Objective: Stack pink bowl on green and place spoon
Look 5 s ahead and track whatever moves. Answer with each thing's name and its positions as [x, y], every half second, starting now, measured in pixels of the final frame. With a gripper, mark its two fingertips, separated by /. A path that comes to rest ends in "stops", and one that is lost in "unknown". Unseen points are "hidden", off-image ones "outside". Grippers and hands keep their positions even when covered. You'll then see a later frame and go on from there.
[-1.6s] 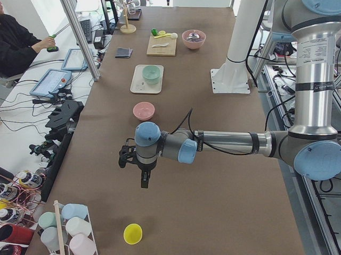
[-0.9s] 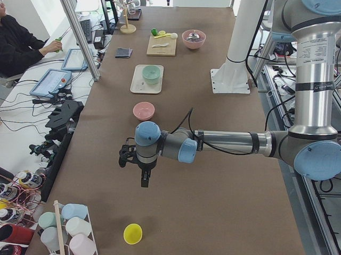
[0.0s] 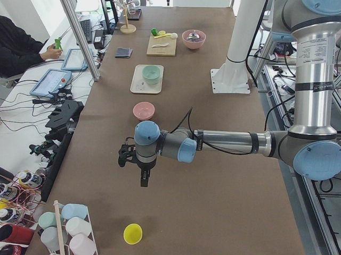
robot's left gripper: [145, 183]/[148, 165] [145, 183]/[147, 165] [144, 183]/[147, 164] [144, 183]/[147, 164] [143, 181]/[146, 163] [133, 166]/[138, 149] [127, 129]/[130, 115] [134, 120]/[136, 108] [137, 123]/[139, 113] [143, 121]/[144, 115] [147, 116]/[147, 116]

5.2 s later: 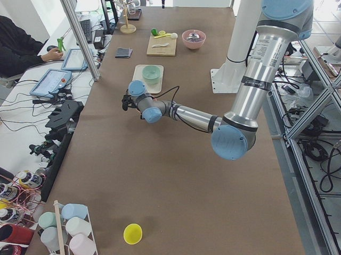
small pink bowl: hidden hidden hidden [135, 88] [135, 87] [135, 87] [135, 83] [134, 76] [138, 70] [144, 70] [150, 70]
white spoon: [160, 45] [160, 45] [160, 45] [160, 45] [160, 45] [160, 45] [159, 43] [156, 38] [154, 35] [153, 34] [152, 32]
robot's left gripper: [145, 114]/[145, 114] [141, 108]/[141, 108] [137, 99]/[137, 99] [136, 95]/[136, 94] [136, 95]/[136, 94] [136, 94]/[136, 94] [136, 95]/[136, 94] [135, 87]/[134, 86] [141, 75]/[141, 74] [151, 72]/[151, 72] [152, 75]/[152, 74]
robot's right gripper: [163, 8]/[163, 4] [156, 25]/[157, 20] [155, 42]/[156, 36] [157, 47]/[158, 41] [158, 46]/[157, 41] [158, 46]/[157, 43] [157, 45]/[157, 45] [154, 40]/[154, 40] [151, 35]/[151, 34] stops

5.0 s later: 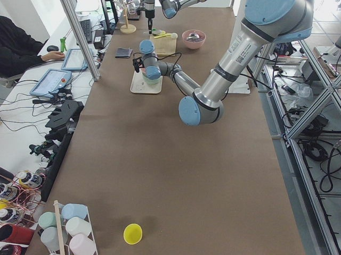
white spoon: [152, 32] [152, 32] [152, 32] [151, 32] [149, 40] [150, 51] [152, 63] [146, 70] stops
robot's left gripper: [152, 75]/[152, 74] [153, 75]/[153, 74] [154, 75]/[153, 73] [150, 78]/[147, 67] [141, 86]/[139, 73] [138, 99]/[138, 86] [138, 101]/[138, 88] [138, 102]/[138, 88] [137, 107]/[138, 93] [130, 115]/[131, 101] [122, 141]/[126, 125]
robot's right gripper: [150, 33]/[150, 33] [149, 33]/[149, 33] [149, 33]/[149, 33] [148, 33]/[148, 33] [145, 39]/[146, 39] [146, 54]/[146, 54] [146, 60]/[147, 59] [142, 61]/[144, 60] [141, 55]/[146, 54] [142, 35]/[145, 33] [151, 20]/[151, 14]

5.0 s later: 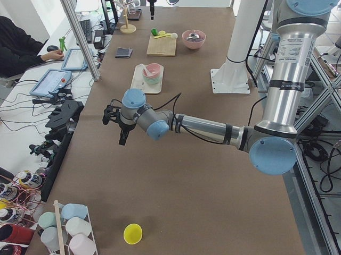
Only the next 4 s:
robot's left gripper: [122, 142]/[126, 127] [128, 163]/[131, 146] [130, 178]/[135, 161] [139, 185]/[142, 166] [139, 180]/[141, 161] [135, 181]/[138, 162] stops
robot's right gripper: [152, 19]/[151, 14] [163, 10]/[161, 4] [168, 9]/[167, 4] stops

